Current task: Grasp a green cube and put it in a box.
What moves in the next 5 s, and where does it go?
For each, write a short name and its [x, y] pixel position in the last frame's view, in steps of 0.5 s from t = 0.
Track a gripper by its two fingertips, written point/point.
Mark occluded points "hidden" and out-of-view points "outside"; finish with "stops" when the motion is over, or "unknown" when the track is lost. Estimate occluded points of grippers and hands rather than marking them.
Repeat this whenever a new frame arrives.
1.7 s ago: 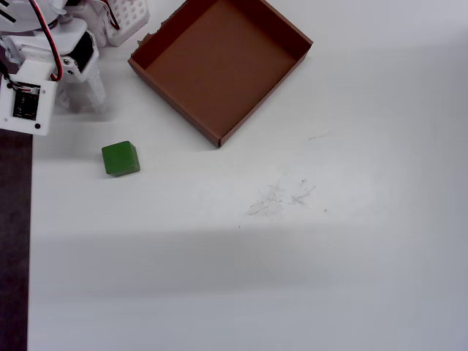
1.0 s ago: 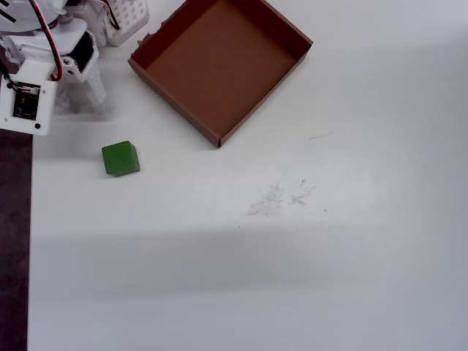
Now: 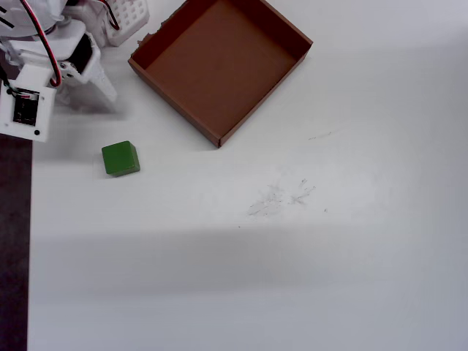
green cube: [121, 159] [121, 159] [121, 159] [121, 159] [122, 158] [123, 158] [122, 156] [116, 146] hidden hidden hidden
white robot gripper: [115, 101]/[67, 105] [127, 126]/[75, 131] [146, 145]/[91, 150] [154, 155]/[99, 160] [152, 157]/[103, 161] [149, 157]/[107, 161] [142, 158]/[105, 160] [145, 139]/[107, 144] [184, 108]/[149, 116] [224, 78]/[190, 88] [229, 82]/[191, 93]

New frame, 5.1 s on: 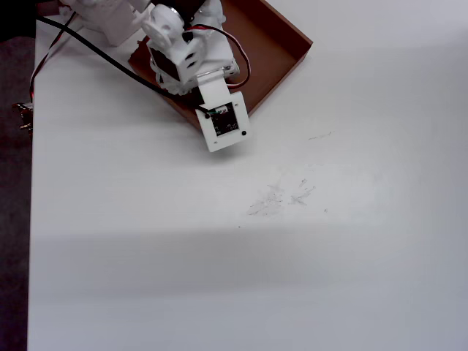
white robot gripper: [230, 82]/[192, 94] [235, 102]/[179, 114] [127, 137]/[86, 138] [70, 133]/[35, 126] [84, 108]/[62, 108] [81, 108]/[63, 107] [90, 110]/[57, 108] stops

